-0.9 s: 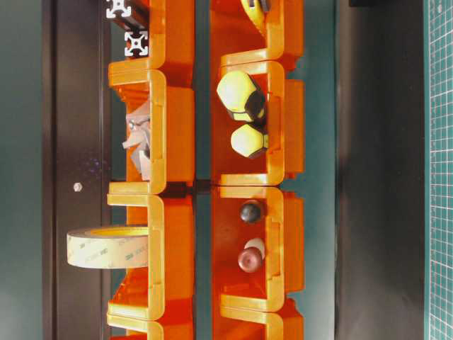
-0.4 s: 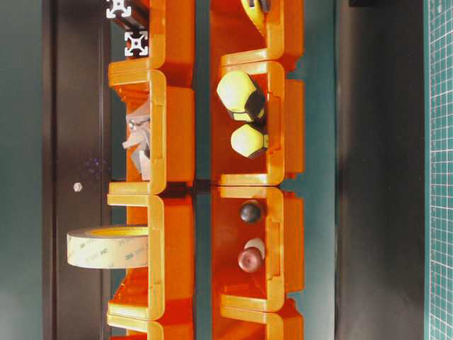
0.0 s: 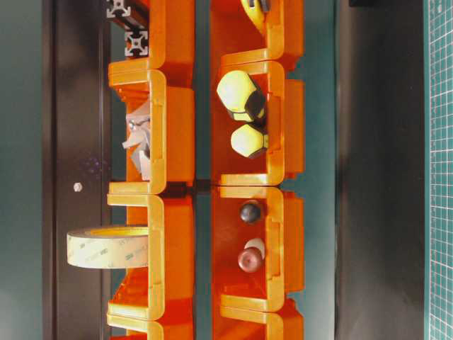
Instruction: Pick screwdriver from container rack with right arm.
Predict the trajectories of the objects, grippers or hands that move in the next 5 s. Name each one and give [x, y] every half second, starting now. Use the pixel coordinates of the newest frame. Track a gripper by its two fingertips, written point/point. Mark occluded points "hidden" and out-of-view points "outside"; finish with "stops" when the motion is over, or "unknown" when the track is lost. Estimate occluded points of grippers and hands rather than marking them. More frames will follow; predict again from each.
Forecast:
large yellow and black screwdriver: [242, 97] [242, 97] [242, 97] [242, 97] [243, 97] [243, 97] [226, 95] [207, 85] [201, 61] [168, 22] [192, 29]
black robot gripper: outside outside [146, 61]/[212, 22] [176, 85]/[251, 74] [210, 110]/[273, 105] [226, 112]/[272, 110] [209, 108]/[251, 110] [187, 98]/[232, 98] [172, 71]/[219, 66] [120, 17]/[161, 13] outside

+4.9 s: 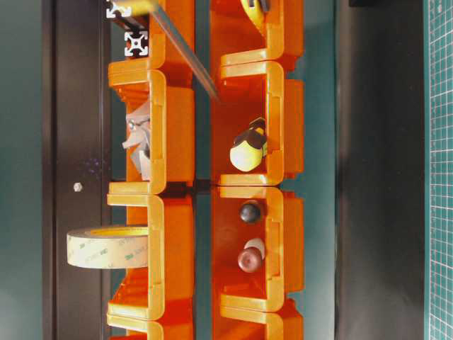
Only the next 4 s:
large yellow and black screwdriver: [157, 20] [328, 64] [438, 97] [445, 101] [451, 96] [452, 244] [452, 239] stops
black robot gripper: outside outside [428, 126]/[450, 117] [443, 138]/[452, 127] [452, 143]/[452, 132] outside [320, 45]/[425, 17] outside outside

